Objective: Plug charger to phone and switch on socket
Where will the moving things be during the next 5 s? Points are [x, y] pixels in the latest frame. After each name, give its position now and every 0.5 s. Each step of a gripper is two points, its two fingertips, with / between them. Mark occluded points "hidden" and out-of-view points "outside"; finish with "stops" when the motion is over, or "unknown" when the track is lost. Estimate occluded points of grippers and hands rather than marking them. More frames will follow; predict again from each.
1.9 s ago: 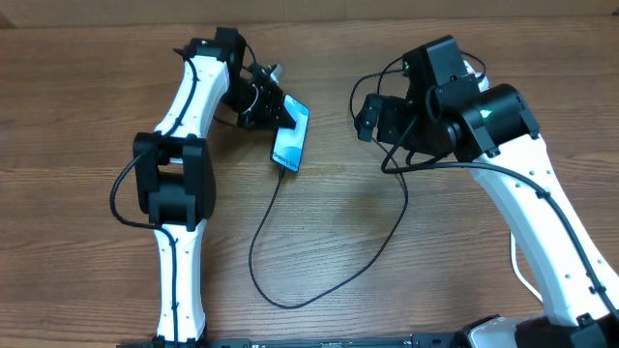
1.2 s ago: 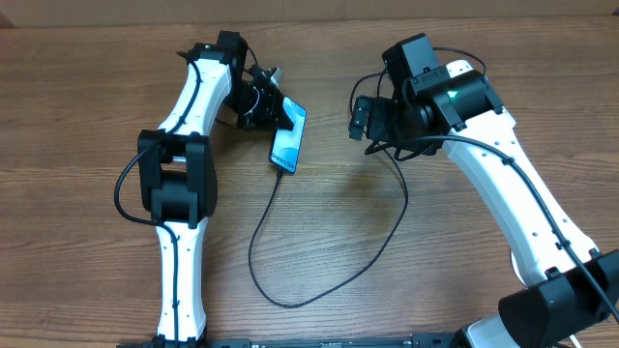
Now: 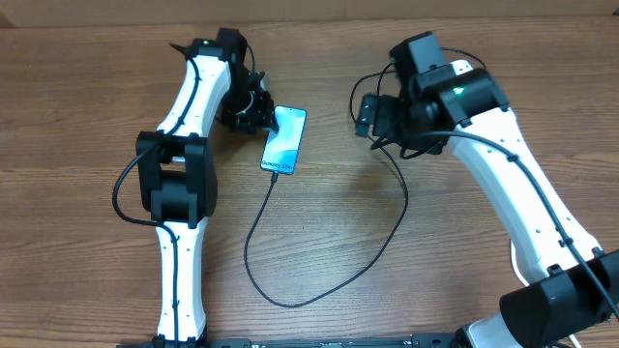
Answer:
robot's left gripper: [257, 130]/[274, 127] [183, 43]/[237, 38] [143, 102]/[207, 92] stops
robot's right gripper: [364, 124]/[412, 136] [458, 90]/[503, 117] [506, 72]/[550, 104] [509, 84]/[551, 110] [503, 91]/[539, 116] [498, 85]/[529, 114] [496, 90]/[526, 119] stops

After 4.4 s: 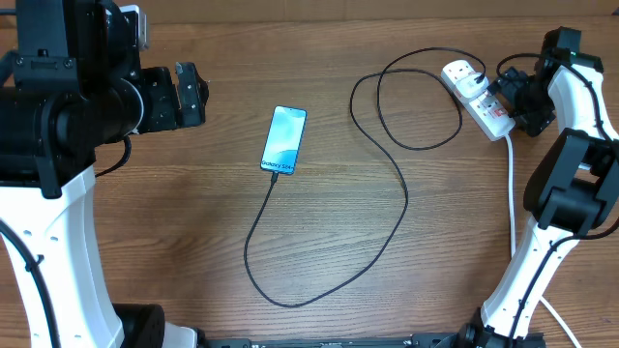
robot's right gripper: [492, 95]/[521, 124] [494, 92]/[524, 121] [491, 93]/[520, 122] [491, 93]/[520, 123] [490, 94]/[519, 124] [489, 93]/[518, 123] [486, 96]/[515, 125] [481, 106]/[511, 134] [540, 70]/[581, 110] [460, 124]/[515, 148] [466, 203]/[520, 231]

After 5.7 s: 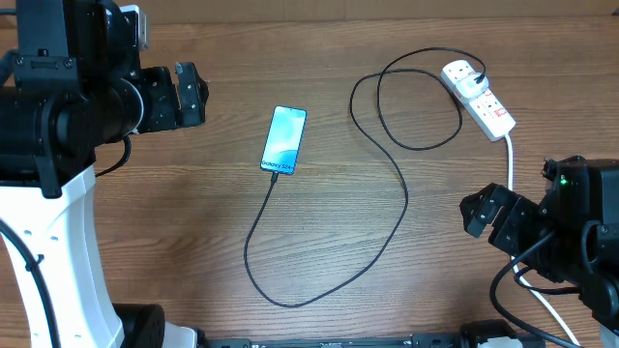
robot's right gripper: [465, 206]/[520, 234] [462, 205]/[519, 229] [462, 207]/[518, 230] [462, 207]/[519, 227] [454, 208]/[508, 212] [437, 205]/[487, 201] [428, 199]/[477, 190] [425, 198]/[475, 184] [429, 196]/[481, 183] [439, 196]/[489, 191] [439, 196]/[492, 190]

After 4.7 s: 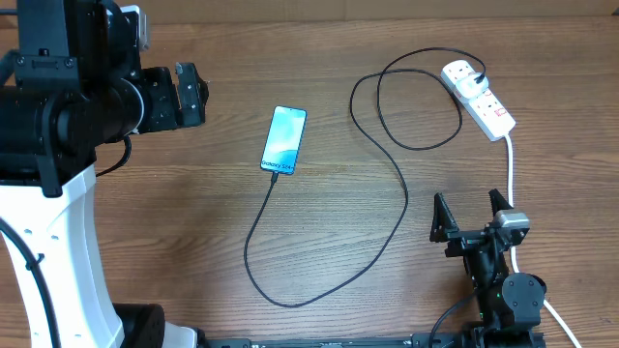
robot's left gripper: [138, 103]/[204, 93] [138, 103]/[204, 93] [138, 103]/[204, 93] [138, 103]/[204, 93] [138, 103]/[204, 93] [139, 103]/[204, 93] [139, 103]/[204, 93] [138, 104]/[204, 93] [139, 104]/[204, 93] [143, 112]/[206, 100] [154, 134]/[213, 123]

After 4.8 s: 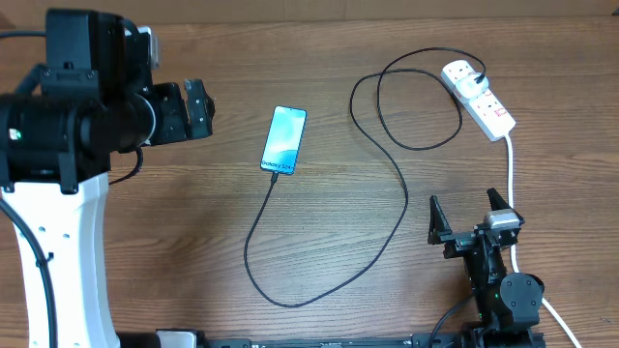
robot's left gripper: [149, 121]/[210, 110] [154, 153]/[213, 143] [154, 168]/[213, 159] [171, 194]/[224, 189] [177, 210]/[229, 209] [190, 205]/[238, 210] [188, 198]/[236, 205] [173, 200]/[223, 200] [168, 205]/[219, 204] stops

